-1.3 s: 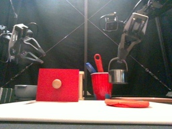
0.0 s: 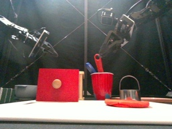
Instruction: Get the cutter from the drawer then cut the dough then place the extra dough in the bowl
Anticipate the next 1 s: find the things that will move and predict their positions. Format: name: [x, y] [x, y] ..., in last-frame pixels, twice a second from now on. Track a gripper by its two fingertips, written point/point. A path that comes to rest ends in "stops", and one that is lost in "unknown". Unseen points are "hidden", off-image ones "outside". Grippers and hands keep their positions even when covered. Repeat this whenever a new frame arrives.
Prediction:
left gripper: [58, 56]/[57, 57] [65, 69]/[64, 70] [66, 74]/[65, 75]
right gripper: [99, 55]/[101, 57] [67, 62]/[69, 63] [50, 73]/[53, 74]

